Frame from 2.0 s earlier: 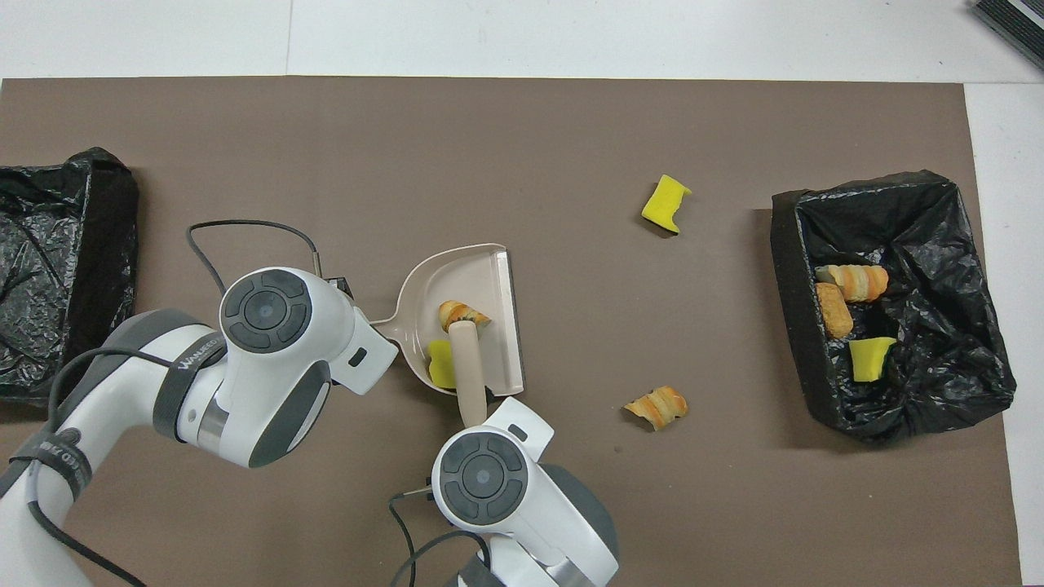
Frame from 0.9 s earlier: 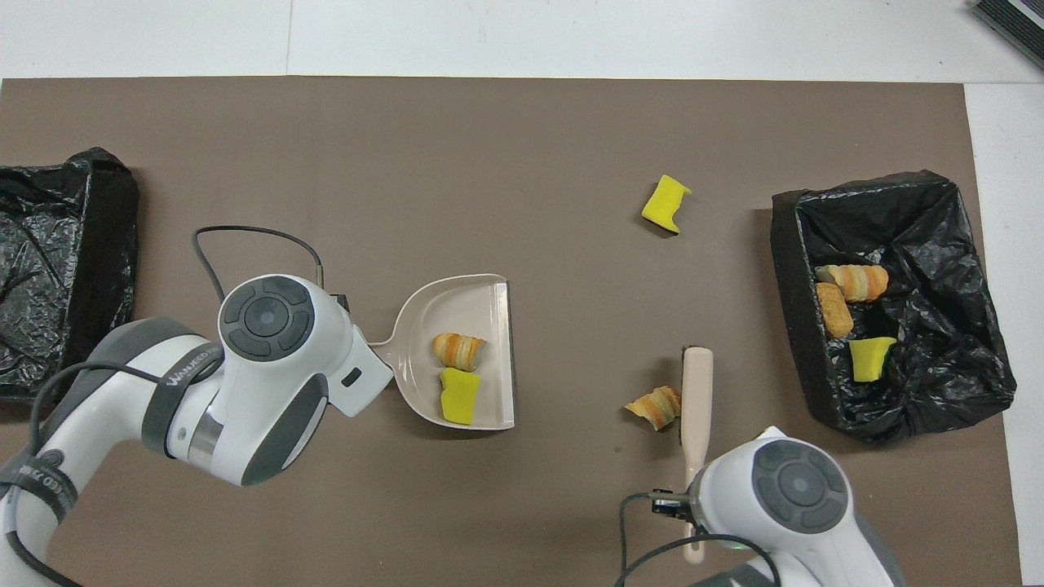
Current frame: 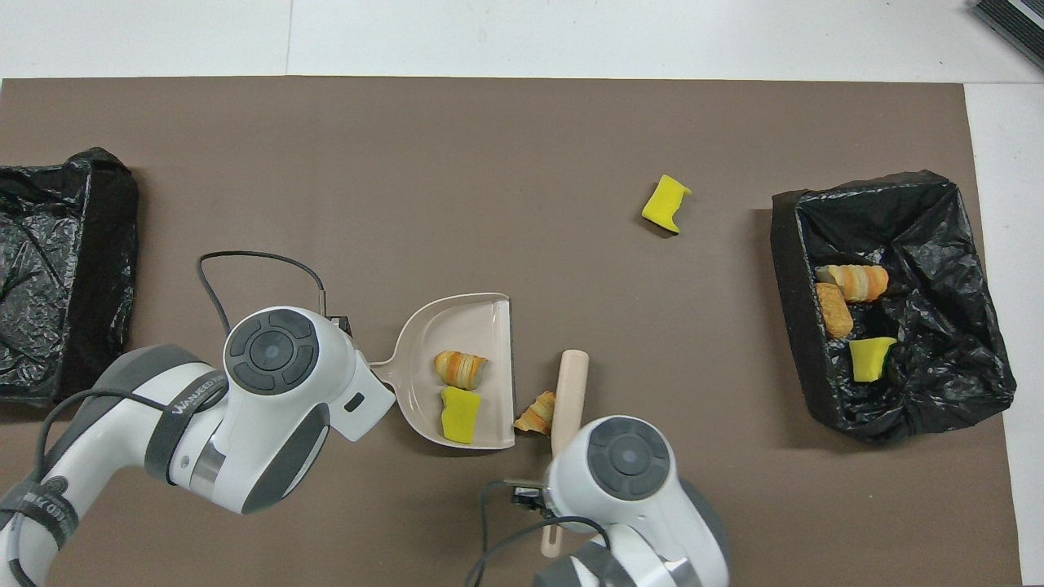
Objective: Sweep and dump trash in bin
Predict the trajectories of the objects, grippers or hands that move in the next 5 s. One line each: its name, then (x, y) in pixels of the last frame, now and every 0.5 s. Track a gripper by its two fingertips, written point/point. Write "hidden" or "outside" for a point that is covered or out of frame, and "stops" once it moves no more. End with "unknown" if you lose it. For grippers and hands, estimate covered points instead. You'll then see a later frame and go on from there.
beige dustpan: (439, 370) (432, 360) (423, 346) (413, 267) (418, 217) (422, 219) (426, 230) (436, 255) (439, 265) (436, 269) (428, 267)
beige hand brush: (564, 448) (504, 425) (473, 405) (569, 344) (660, 299) (731, 240) (691, 236) (570, 292) (532, 318) hidden (536, 341)
striped toy croissant: (460, 369) (445, 353) (424, 332) (403, 259) (405, 212) (407, 216) (410, 227) (425, 251) (434, 259) stops
striped toy croissant: (537, 414) (484, 391) (456, 366) (449, 280) (454, 228) (456, 229) (461, 241) (472, 266) (474, 274) stops
yellow sponge piece: (460, 414) (443, 399) (419, 378) (403, 302) (409, 253) (414, 257) (418, 267) (431, 291) (435, 299) (432, 301) (426, 300)
yellow sponge piece: (666, 204) (666, 204) (666, 204) (666, 204) (666, 204) (666, 204) (647, 210) (543, 253) (486, 288) (467, 304) (484, 302)
robot's left gripper: (347, 383)/(348, 361) (349, 379)/(349, 358) (325, 357)/(323, 337) (314, 301)/(309, 281) (327, 256)/(320, 236) (333, 266)/(326, 247) (340, 280)/(333, 262) (354, 301)/(348, 282) (358, 304)/(353, 285) (352, 302)/(349, 282) (348, 301)/(344, 281)
robot's right gripper: (571, 512)/(554, 509) (484, 474)/(465, 472) (503, 459)/(484, 462) (584, 407)/(565, 410) (681, 358)/(663, 362) (749, 282)/(732, 286) (690, 294)/(674, 295) (562, 353)/(545, 353) (495, 433)/(477, 435) (534, 410)/(514, 412) (557, 421)/(536, 422)

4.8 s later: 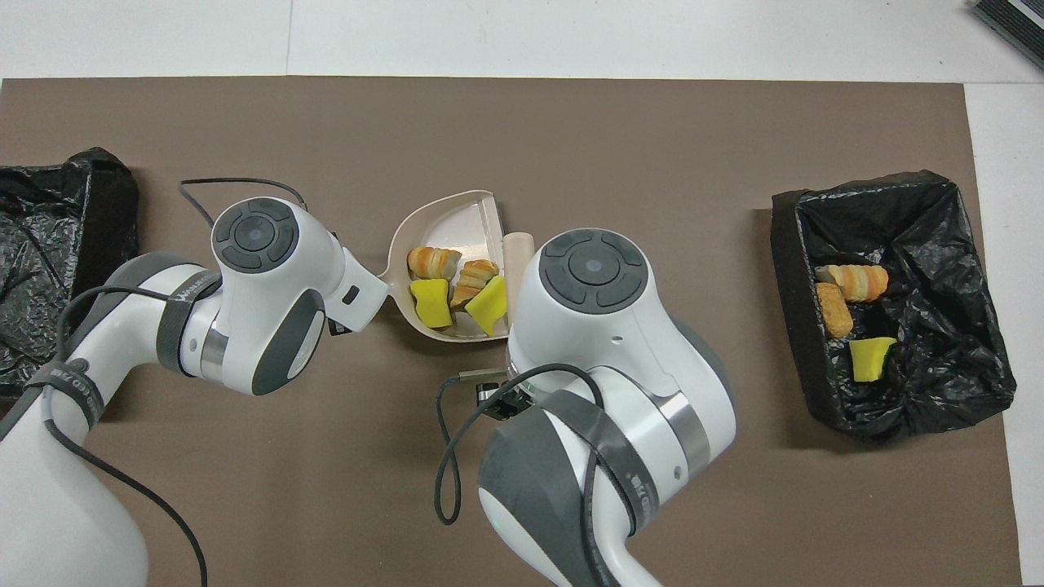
beige dustpan: (431, 269) (424, 264) (385, 244) (270, 210) (139, 222) (8, 249) hidden (5, 223) hidden hidden (98, 228)
beige hand brush: (525, 334) (557, 353) (553, 419) (475, 487) (457, 500) (457, 494) (454, 486) stops
striped toy croissant: (432, 261) (420, 258) (379, 237) (267, 205) hidden hidden hidden (7, 251) (8, 247) stops
striped toy croissant: (473, 282) (460, 276) (420, 255) (308, 221) (163, 231) (5, 256) hidden (24, 282) stops
yellow sponge piece: (431, 302) (418, 297) (376, 278) (263, 249) hidden hidden hidden hidden hidden hidden hidden
yellow sponge piece: (488, 303) (477, 298) (434, 278) (319, 248) (171, 263) (13, 292) hidden (41, 324) stops
robot's left gripper: (350, 301)/(346, 282) (336, 297)/(332, 277) (285, 278)/(281, 258) (163, 244)/(159, 222) (4, 259)/(2, 235) outside outside outside outside outside outside
robot's right gripper: (544, 417)/(524, 418) (576, 434)/(555, 436) (568, 495)/(547, 497) (466, 569)/(447, 569) (465, 569)/(446, 569) (463, 562)/(445, 562) (461, 554)/(440, 554) (485, 512)/(420, 510) (565, 447)/(492, 437) (748, 377)/(663, 358) (905, 313)/(810, 291)

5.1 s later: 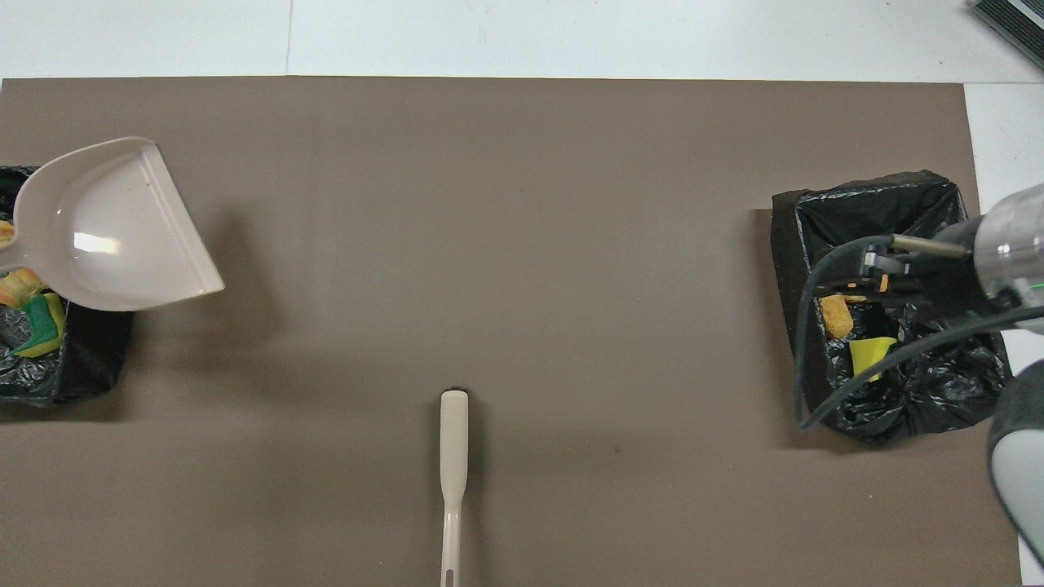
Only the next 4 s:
beige dustpan: (98, 228) (201, 211) (331, 204) (386, 212) (442, 224) stops
robot's left gripper: outside (203, 292)/(184, 279) (387, 298)/(366, 293) (451, 301)/(430, 301) (448, 274)/(386, 278) (298, 213)/(226, 215) (151, 233)/(66, 229) (109, 282)/(17, 274) (105, 285)/(14, 279)
robot's right gripper: (920, 307)/(823, 285) (964, 273)/(863, 266) (983, 272)/(881, 264) (980, 270)/(879, 268) stops

